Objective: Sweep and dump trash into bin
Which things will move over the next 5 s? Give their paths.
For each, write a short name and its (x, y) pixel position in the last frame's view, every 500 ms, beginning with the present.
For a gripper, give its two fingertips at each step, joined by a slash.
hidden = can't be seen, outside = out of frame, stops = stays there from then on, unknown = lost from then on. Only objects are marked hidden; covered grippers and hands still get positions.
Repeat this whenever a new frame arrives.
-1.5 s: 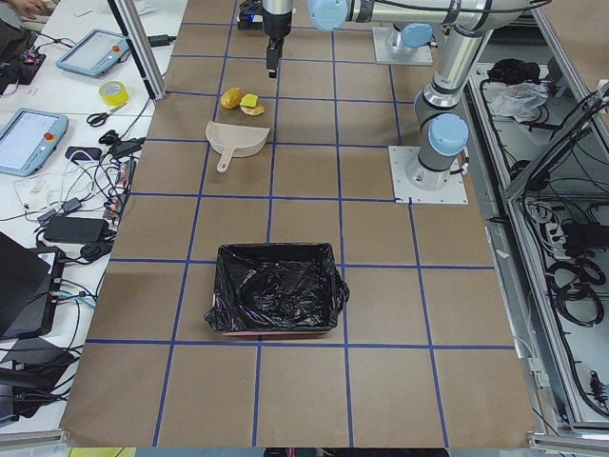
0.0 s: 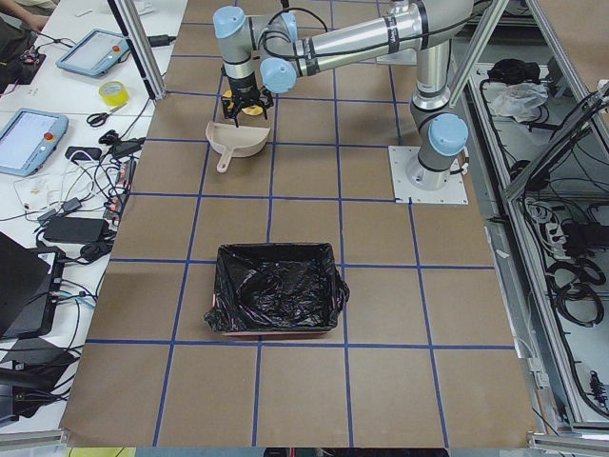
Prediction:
beige hand brush with black bristles: (259, 21) (259, 21) (259, 21) (258, 21) (256, 20) (255, 20) (254, 32) (253, 50) (253, 59) (253, 68) (252, 77)
robot's left gripper: (239, 126)/(266, 118) (217, 138)/(245, 138) (214, 150)/(239, 150) (219, 159)/(243, 159) (220, 161)/(244, 161) (224, 162)/(241, 162) (226, 162)/(238, 163) stops
robot's right gripper: (285, 15)/(282, 4) (287, 21)/(284, 10) (288, 21)/(286, 14) (288, 20)/(287, 17) (286, 18)/(286, 14) (284, 19)/(284, 16) (282, 32)/(282, 28) (285, 51)/(285, 47) (289, 71)/(290, 67) (291, 81)/(292, 77) (290, 87)/(291, 83)

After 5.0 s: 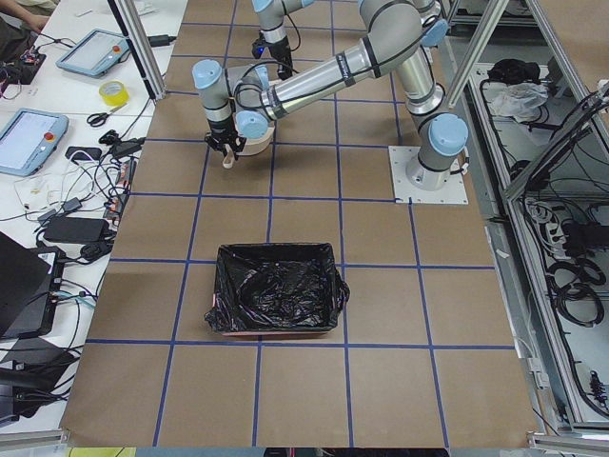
beige dustpan: (243, 137) (243, 137) (243, 137) (243, 137) (243, 137) (242, 137) (241, 136) (240, 135) (244, 137) (252, 152) (268, 195)
beige hand brush with black bristles: (252, 78) hidden hidden hidden hidden hidden hidden (236, 58) (247, 33) (255, 17) (256, 18)
orange-brown potato: hidden hidden hidden hidden hidden hidden hidden hidden hidden (241, 141) (255, 184)
yellow sponge: hidden hidden hidden hidden (250, 137) (249, 137) (246, 135) (244, 134) (249, 137) (257, 153) (270, 195)
curved golden croissant: hidden hidden hidden hidden hidden hidden hidden hidden hidden (258, 143) (275, 184)
robot's left gripper: (228, 159)/(236, 159) (228, 159)/(236, 159) (228, 159)/(236, 159) (228, 159)/(236, 159) (228, 159)/(236, 159) (228, 159)/(236, 159) (228, 158)/(236, 159) (226, 157)/(235, 157) (227, 160)/(237, 160) (233, 175)/(243, 175) (250, 222)/(261, 224)
robot's right gripper: (290, 87)/(291, 84) (288, 95)/(289, 92) (285, 102)/(286, 98) (286, 111)/(288, 108) (284, 118)/(286, 116) (282, 120)/(284, 117) (282, 100)/(284, 96) (268, 66)/(270, 63) (269, 30)/(271, 27) (285, 12)/(286, 10) (285, 13)/(286, 11)

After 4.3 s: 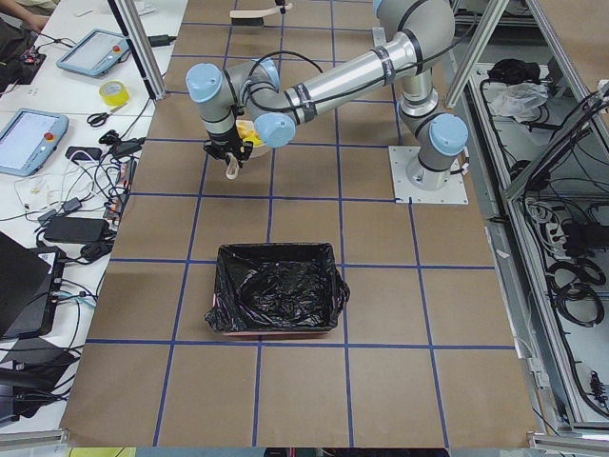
beige dustpan: (247, 138) (263, 181) (278, 224) (283, 260) (278, 285) (277, 291) (276, 297) (275, 297) (275, 296) (277, 293) (280, 292)
orange-brown potato: (237, 128) (251, 170) (265, 213) (268, 249) (260, 276) (261, 278) (262, 278) (264, 270) (268, 263) (273, 258) (277, 257)
yellow sponge: (253, 139) (266, 182) (279, 224) (281, 262) (272, 293) (270, 299) (267, 304) (266, 301) (267, 296) (273, 289) (284, 281)
curved golden croissant: (252, 129) (269, 171) (286, 213) (293, 250) (288, 281) (288, 289) (288, 297) (287, 296) (289, 295) (296, 291) (309, 286)
robot's left gripper: (231, 165)/(241, 165) (244, 208)/(255, 209) (254, 253)/(266, 256) (248, 293)/(260, 299) (230, 317)/(241, 324) (225, 315)/(235, 323) (222, 315)/(231, 324) (216, 305)/(224, 315) (221, 299)/(229, 308) (226, 290)/(233, 299) (230, 283)/(237, 293)
robot's right gripper: (281, 16)/(282, 13) (286, 12)/(286, 9) (285, 15)/(285, 12) (285, 16)/(285, 13) (285, 17)/(286, 15) (285, 18)/(286, 15) (281, 14)/(282, 8) outside outside outside outside

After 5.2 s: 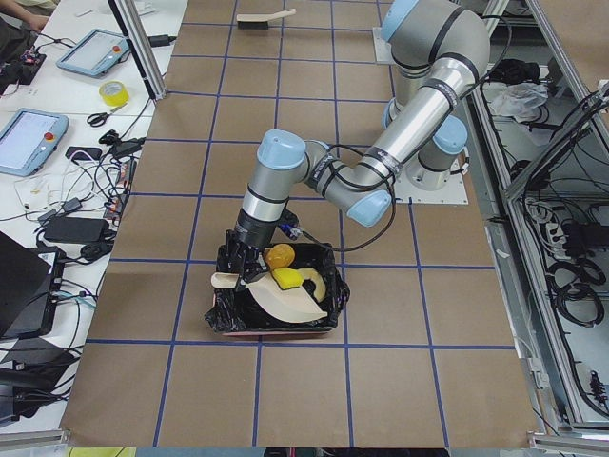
beige dustpan: (281, 291) (283, 290) (285, 288) (287, 284) (290, 280) (291, 275) (288, 267) (285, 259) (272, 221) (256, 181) (241, 148)
orange-brown potato: (279, 256) (291, 260) (298, 262) (295, 263) (292, 263) (290, 264) hidden hidden (287, 265) stops
yellow sponge: (287, 278) (290, 277) (292, 277) (296, 275) (300, 274) (303, 276) (302, 286) (302, 296) stops
robot's left gripper: (231, 281)/(238, 290) (236, 277)/(243, 286) (237, 272)/(245, 281) (234, 264)/(242, 272) (242, 253)/(250, 260) (256, 243)/(264, 250) (258, 241)/(267, 248) (250, 240)/(258, 248) (229, 202)/(238, 211) (215, 170)/(224, 178) (217, 160)/(228, 165)

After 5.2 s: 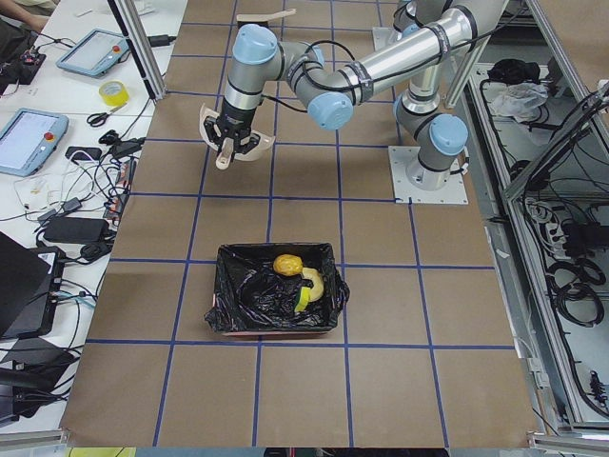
robot's left gripper: (220, 156)/(231, 160) (232, 155)/(243, 156) (222, 153)/(232, 154) (215, 159)/(224, 160) (216, 161)/(225, 163) (219, 162)/(228, 163) (220, 162)/(229, 163) (222, 161)/(230, 161) (224, 160)/(232, 160) (223, 160)/(235, 160) (220, 145)/(234, 142)

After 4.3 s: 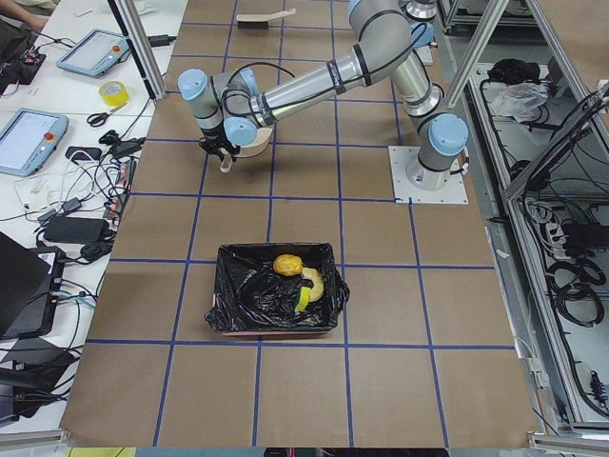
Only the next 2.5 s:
robot's left gripper: (225, 161)/(234, 161) (221, 153)/(235, 151) (222, 119)/(237, 114) (234, 91)/(252, 79) (258, 77)/(270, 60) (281, 74)/(287, 57)

